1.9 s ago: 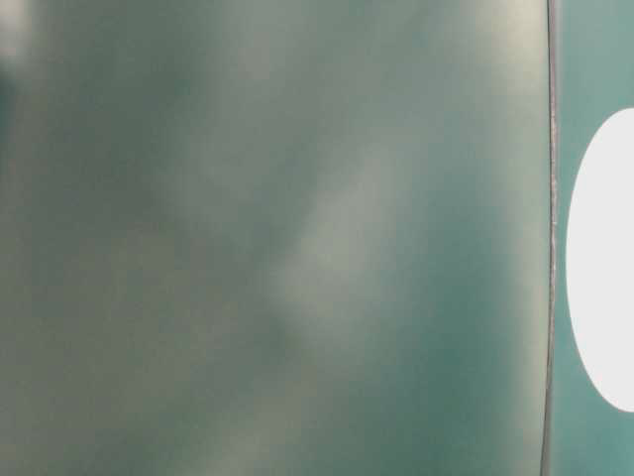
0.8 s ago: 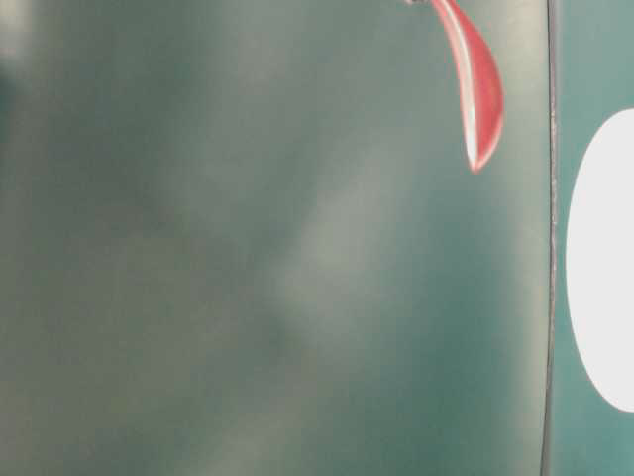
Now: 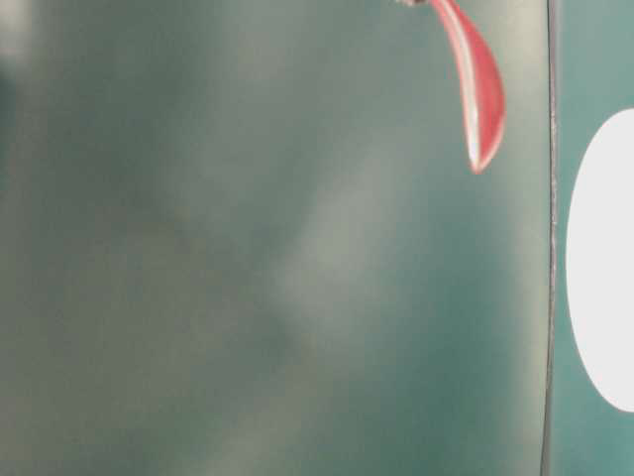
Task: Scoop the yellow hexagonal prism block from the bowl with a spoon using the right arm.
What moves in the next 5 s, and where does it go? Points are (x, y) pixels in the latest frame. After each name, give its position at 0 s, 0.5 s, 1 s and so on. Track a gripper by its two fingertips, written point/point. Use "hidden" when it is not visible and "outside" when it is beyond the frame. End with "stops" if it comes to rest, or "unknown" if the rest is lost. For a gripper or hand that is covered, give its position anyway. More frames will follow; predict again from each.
red plastic spoon: (475, 77) (498, 87) (551, 113) (581, 132) (589, 130) (601, 136) (609, 154) (609, 180) (623, 197) (618, 168) (615, 149)
robot's right gripper: outside (413, 25)/(419, 40) (498, 79)/(498, 87) (546, 136)/(539, 142) (567, 134)/(556, 136) (595, 151)/(579, 152) (612, 170)/(594, 169) (609, 195)/(591, 191) (625, 214)/(604, 208) outside/(622, 210) outside/(620, 219)

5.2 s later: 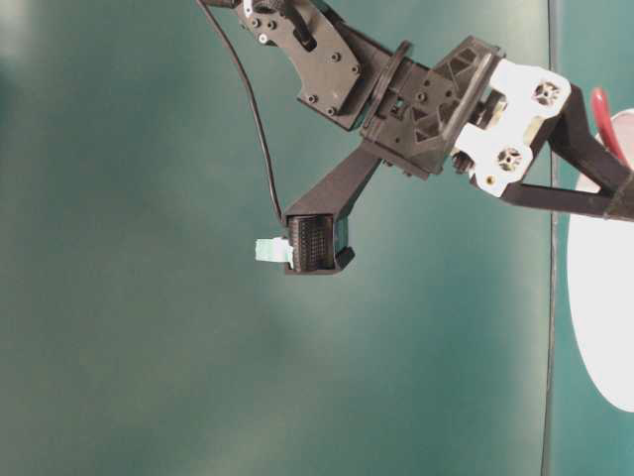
red plastic spoon: (616, 149) (606, 254) (569, 237) (589, 175) (580, 151) (578, 138) (586, 122) (591, 139) (585, 192) (584, 224) (585, 245)
robot's right gripper: outside/(628, 217) (582, 235)/(566, 228) (513, 202)/(506, 201) (529, 136)/(524, 138) (524, 108)/(522, 111) (515, 111)/(511, 107) (554, 102)/(544, 98) (581, 135)/(568, 128) (597, 192)/(583, 180) (587, 234)/(574, 217) (582, 258)/(570, 240)

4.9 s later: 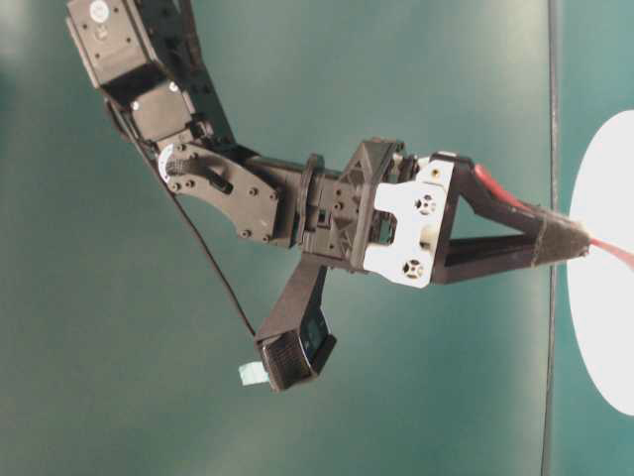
red plastic spoon: (584, 239) (586, 262) (587, 262) (592, 254) (600, 223) (604, 210) (598, 211) (590, 210) (564, 219) (473, 227) (377, 217)
yellow hexagonal block: hidden hidden hidden hidden hidden hidden hidden (629, 302) (590, 297) (488, 299) (388, 288)
robot's right gripper: (582, 248)/(570, 231) (578, 272)/(566, 253) (580, 271)/(568, 252) (586, 272)/(572, 253) (611, 256)/(594, 238) (620, 252)/(602, 234) (612, 248)/(596, 230) (572, 219)/(560, 205) (530, 203)/(524, 192) (423, 202)/(430, 193) (320, 186)/(336, 180)

